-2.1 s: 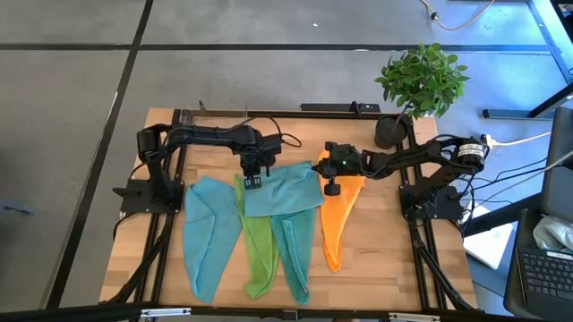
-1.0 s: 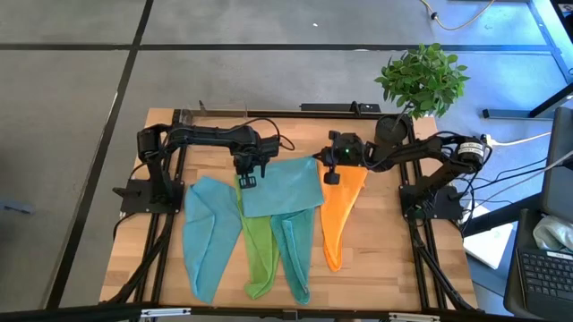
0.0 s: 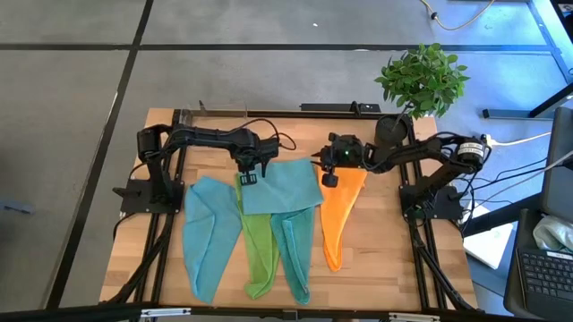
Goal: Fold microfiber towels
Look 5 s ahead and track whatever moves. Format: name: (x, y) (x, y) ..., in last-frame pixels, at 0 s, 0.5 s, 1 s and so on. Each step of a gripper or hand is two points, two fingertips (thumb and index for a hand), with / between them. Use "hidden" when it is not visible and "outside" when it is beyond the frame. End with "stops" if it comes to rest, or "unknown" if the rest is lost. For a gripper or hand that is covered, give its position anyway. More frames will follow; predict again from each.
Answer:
robot's left gripper: (245, 163)/(246, 165) (240, 160)/(240, 163) (254, 173)/(254, 175) (253, 202)/(252, 206) (250, 207)/(248, 219) (247, 208)/(247, 219) (247, 214)/(247, 218) (248, 220)/(248, 220) (248, 225)/(248, 225) (253, 228)/(253, 228) (254, 228)/(254, 229)
robot's right gripper: (311, 162)/(312, 156) (310, 181)/(309, 176) (313, 205)/(311, 199) (304, 215)/(301, 208) (307, 220)/(302, 205) (306, 219)/(302, 203) (304, 216)/(301, 200) (296, 220)/(293, 205) (270, 233)/(268, 219) (256, 232)/(254, 220) (256, 227)/(255, 222)

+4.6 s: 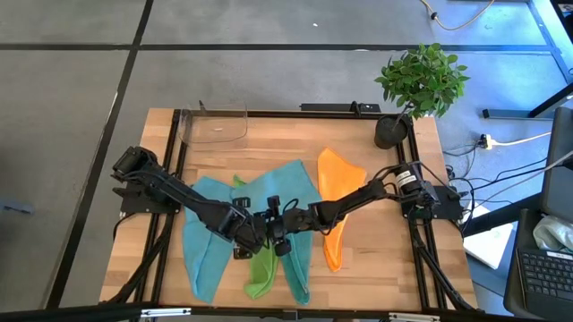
light blue microfiber towel: (278, 193) (278, 193) (278, 193) (278, 192) (278, 192) (278, 191) (278, 191) (280, 191) (282, 190) (278, 184) (274, 179)
robot's left gripper: (253, 228)/(253, 228) (253, 228)/(253, 228) (234, 221)/(234, 222) (236, 220)/(237, 228) (248, 219)/(252, 230) (244, 211)/(248, 222) (247, 199)/(252, 209) (249, 193)/(255, 203) (252, 192)/(255, 196) (244, 182)/(244, 182) (235, 147)/(235, 147)
robot's right gripper: (256, 231)/(254, 220) (256, 226)/(255, 224) (267, 226)/(267, 225) (265, 219)/(265, 219) (262, 206)/(262, 206) (262, 206)/(262, 206) (260, 205)/(260, 205) (260, 202)/(260, 202) (266, 195)/(266, 195) (270, 182)/(270, 182) (272, 152)/(272, 151)

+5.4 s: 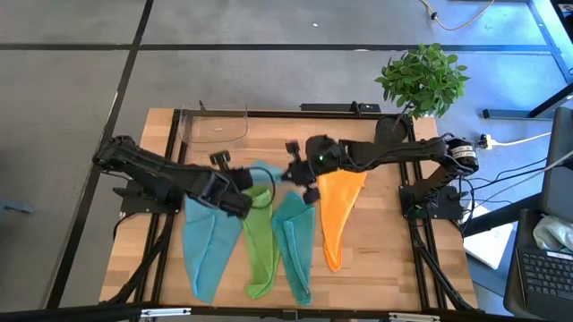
light blue microfiber towel: (270, 175) (279, 204) (282, 214) (284, 211) (285, 208) (287, 206) stops
robot's left gripper: (240, 178)/(240, 178) (262, 243)/(262, 243) (266, 241)/(266, 241) (266, 206)/(266, 206) (264, 200)/(264, 200) (266, 195)/(265, 197) (267, 186)/(267, 194) (268, 181)/(268, 189) (259, 183)/(259, 190) (271, 216)/(271, 224) (272, 209)/(272, 218)
robot's right gripper: (278, 182)/(277, 181) (305, 241)/(304, 240) (305, 236)/(305, 235) (303, 206)/(303, 205) (302, 201)/(302, 198) (304, 201)/(303, 193) (312, 200)/(311, 195) (315, 193)/(314, 190) (316, 203)/(316, 200) (307, 224)/(305, 219) (305, 222)/(299, 206)

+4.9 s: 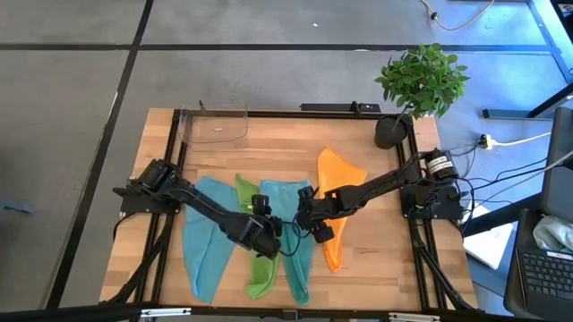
light blue microfiber towel: (287, 203) (289, 204) (291, 205) (293, 207) (293, 207) (293, 207) (292, 205) (286, 196) (272, 182) (253, 164) (237, 141)
robot's left gripper: (271, 210)/(271, 219) (271, 211)/(271, 221) (268, 214)/(269, 223) (277, 224)/(277, 235) (279, 214)/(278, 223) (280, 211)/(279, 219) (274, 212)/(274, 213) (265, 195)/(265, 196) (248, 174)/(248, 174) (231, 155)/(231, 155) (213, 131)/(213, 131)
robot's right gripper: (305, 225)/(299, 209) (306, 219)/(304, 211) (310, 220)/(309, 220) (312, 227)/(310, 222) (310, 226)/(310, 226) (311, 224)/(311, 224) (309, 218)/(309, 218) (304, 204)/(304, 203) (289, 181)/(288, 180) (272, 162)/(272, 161) (254, 135)/(254, 134)

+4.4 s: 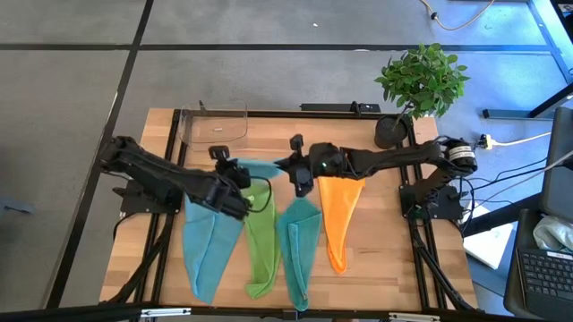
light blue microfiber towel: (256, 168) (240, 146) (230, 133) (226, 131) (218, 132) (216, 132) stops
human hand: outside outside (275, 319)/(286, 313) (268, 318)/(274, 310) (279, 319)/(287, 316) outside outside outside outside outside outside
robot's left gripper: (234, 159)/(234, 159) (217, 136)/(217, 136) (207, 117)/(207, 117) (204, 110)/(204, 110) (199, 107)/(199, 107) (198, 114)/(198, 114) (200, 115)/(200, 115) (198, 114)/(198, 114) (200, 117)/(203, 120) (196, 115)/(199, 119) (213, 121)/(216, 125)
robot's right gripper: (275, 166)/(275, 165) (256, 139)/(256, 138) (247, 128)/(247, 127) (247, 125)/(247, 122) (259, 124)/(258, 116) (265, 145)/(264, 139) (268, 159)/(266, 153) (270, 165)/(268, 159) (271, 166)/(270, 161) (272, 171)/(270, 165) (271, 180)/(268, 175)

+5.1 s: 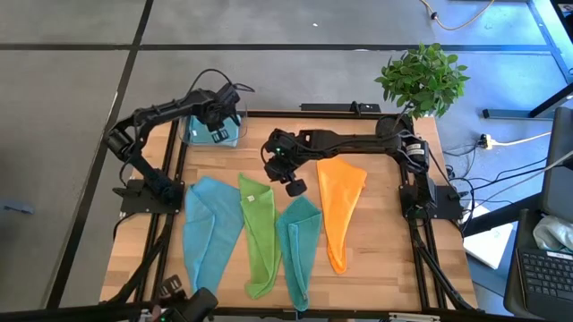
robot's left gripper: (211, 117)/(213, 122) (203, 117)/(207, 121) (203, 123)/(208, 125) (203, 136)/(208, 138) (205, 120)/(210, 122) (206, 124)/(211, 126) (211, 108)/(216, 111) (231, 128)/(236, 132) (256, 168)/(258, 175) (258, 179)/(260, 185) (251, 190)/(253, 197)
robot's right gripper: (272, 182)/(269, 177) (273, 184)/(270, 178) (272, 189)/(269, 184) (273, 189)/(270, 184) (274, 190)/(271, 185) (275, 190)/(272, 185) (274, 180)/(272, 174) (286, 157)/(286, 152) (312, 209)/(308, 205) (297, 199)/(296, 193) (300, 211)/(296, 200)

